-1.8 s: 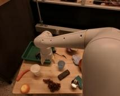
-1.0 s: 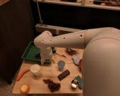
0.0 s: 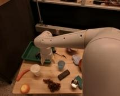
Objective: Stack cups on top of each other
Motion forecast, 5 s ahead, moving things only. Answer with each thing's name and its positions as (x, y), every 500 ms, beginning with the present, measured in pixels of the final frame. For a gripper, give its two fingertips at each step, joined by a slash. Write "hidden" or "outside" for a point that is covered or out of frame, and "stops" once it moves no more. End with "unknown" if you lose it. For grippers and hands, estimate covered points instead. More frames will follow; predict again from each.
blue plastic cup: (61, 65) (61, 65) (61, 65) (61, 65) (61, 65) (60, 64) (59, 62) (55, 58) (47, 55) (39, 60) (33, 65)
robot's right gripper: (42, 63)/(54, 62) (43, 63)/(55, 62) (52, 64)/(63, 64) (58, 63)/(68, 65) (61, 64)/(70, 66) (62, 63)/(68, 64) (62, 62)/(63, 62) (61, 57)/(62, 58) (50, 52)/(50, 52) (39, 57)/(40, 56) (37, 63)/(38, 63)

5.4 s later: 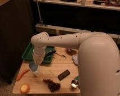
blue plastic cup: (33, 66) (33, 67) (35, 69) stops
robot's right gripper: (35, 65)/(40, 63) (31, 66)/(44, 61) (32, 65)/(45, 61) (42, 64)/(55, 61) (49, 65)/(62, 64) (49, 65)/(62, 64) (49, 65)/(62, 64) (55, 68)/(64, 68) (62, 73)/(76, 72) (66, 73)/(79, 73) (66, 73)/(79, 73)

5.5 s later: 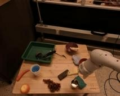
robot's right gripper: (69, 74)/(82, 76) (73, 76)/(85, 80) (73, 77)/(84, 80) (75, 79)/(81, 81) (77, 80)/(82, 82) (76, 80)/(82, 82) (75, 80)/(83, 82) (74, 80)/(83, 82) (74, 80)/(82, 82) (73, 81)/(82, 83) (73, 82)/(81, 84)

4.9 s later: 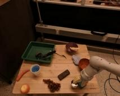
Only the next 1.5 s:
shiny metal cup: (75, 84) (74, 85) (72, 85) (72, 85)
robot's right gripper: (73, 82)/(82, 84) (73, 83)/(80, 85) (76, 84)/(77, 84) (76, 83)/(76, 84)

